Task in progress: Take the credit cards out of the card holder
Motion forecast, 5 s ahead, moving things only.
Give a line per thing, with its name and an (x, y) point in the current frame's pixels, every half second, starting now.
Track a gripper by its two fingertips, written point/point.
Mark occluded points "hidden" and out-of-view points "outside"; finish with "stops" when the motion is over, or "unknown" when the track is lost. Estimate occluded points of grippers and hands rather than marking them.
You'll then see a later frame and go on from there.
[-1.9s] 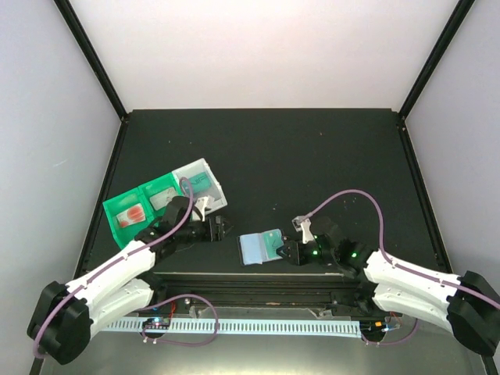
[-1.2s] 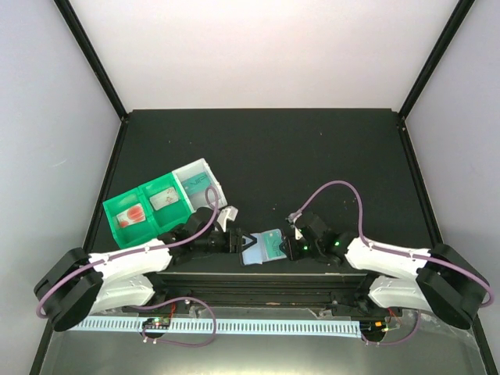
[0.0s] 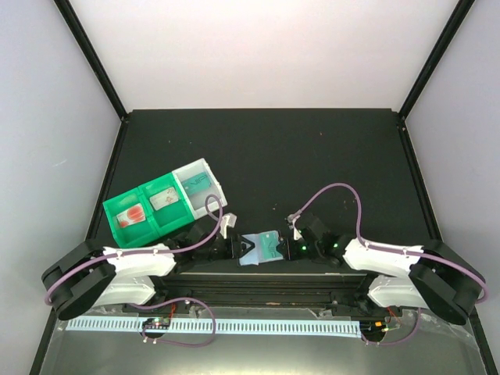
teal VIP card: (270, 245) (267, 245) (264, 245) (261, 244) (258, 243) (251, 239) (248, 233) (252, 230) (257, 232) (259, 248) (261, 265)
left gripper: (255, 245)/(255, 247) (258, 248)/(258, 251) (260, 250)/(260, 252) (257, 249)/(257, 251) (253, 248)/(253, 250) (246, 244)/(246, 247) (244, 240)/(244, 242) (247, 238)/(247, 240) (251, 240)/(251, 242) (248, 248)/(249, 251) (245, 257)/(246, 261)
right gripper: (276, 247)/(276, 250) (276, 249)/(276, 252) (273, 249)/(273, 252) (272, 249)/(273, 252) (272, 249)/(272, 252) (273, 251)/(273, 253) (271, 245)/(271, 248) (266, 240)/(266, 243) (264, 241)/(264, 244) (268, 255)/(268, 259) (273, 269)/(273, 273)

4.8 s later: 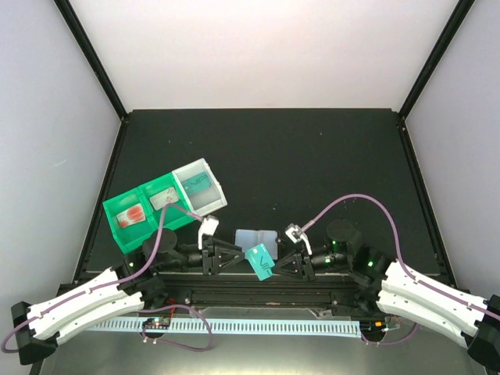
teal VIP card: (261, 262) (261, 268) (261, 270) (256, 259) (229, 216) (204, 193) (199, 183) hidden hidden hidden hidden
left gripper: (245, 253)/(245, 257) (246, 261)/(247, 265) (247, 263)/(247, 266) (243, 254)/(243, 257) (219, 220)/(221, 223) (197, 198)/(200, 199) (199, 186)/(204, 189) (210, 177)/(217, 184) (215, 175)/(221, 182) (220, 173)/(225, 181) (220, 174)/(226, 181)
right gripper: (273, 266)/(273, 271) (273, 271)/(273, 276) (273, 273)/(273, 278) (273, 265)/(273, 273) (276, 251)/(272, 264) (276, 250)/(271, 263) (276, 250)/(270, 262) stops

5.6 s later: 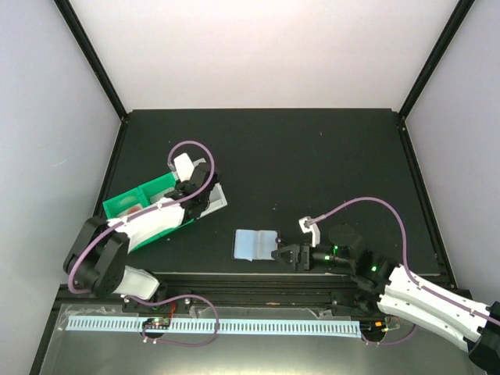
card holder with light blue sleeves: (256, 245) (256, 245) (256, 245) (256, 245) (259, 245) (268, 248) stops
left gripper: (212, 171)/(220, 178) (214, 176)/(218, 188) (226, 206)/(231, 214) (242, 232)/(243, 236) (245, 241)/(246, 244) (251, 245)/(251, 249) (255, 246)/(255, 249) (254, 248)/(254, 251) stops
right gripper: (272, 252)/(272, 255) (274, 249)/(274, 252) (273, 251)/(273, 254) (271, 253)/(271, 255) (271, 251)/(271, 254) (278, 252)/(278, 255) stops

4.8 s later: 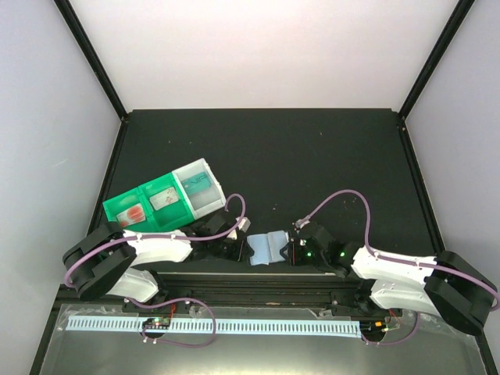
right gripper: (280, 250)/(280, 253) (277, 251)/(277, 254) (274, 249)/(275, 252) (269, 248)/(269, 252) (266, 250)/(267, 253) (264, 251)/(265, 254) (267, 249)/(267, 252) (269, 248)/(269, 251) (271, 247)/(271, 250) stops

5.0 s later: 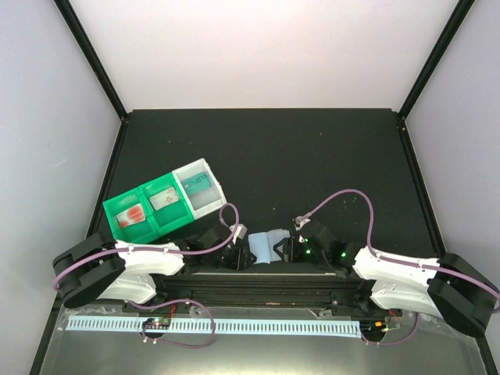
left gripper: (256, 257)/(256, 260) (258, 258)/(257, 261) (254, 258)/(253, 261) (248, 256)/(247, 259) (246, 256)/(245, 260) (247, 257)/(247, 260) (251, 257)/(250, 260) (253, 257)/(252, 260) (255, 256)/(254, 259) stops
right gripper: (273, 246)/(273, 249) (267, 246)/(267, 249) (263, 247)/(263, 250) (260, 248)/(260, 251) (264, 246)/(264, 249) (272, 245)/(272, 248) (274, 245)/(274, 248) (272, 244)/(272, 247) (271, 244)/(271, 247) stops

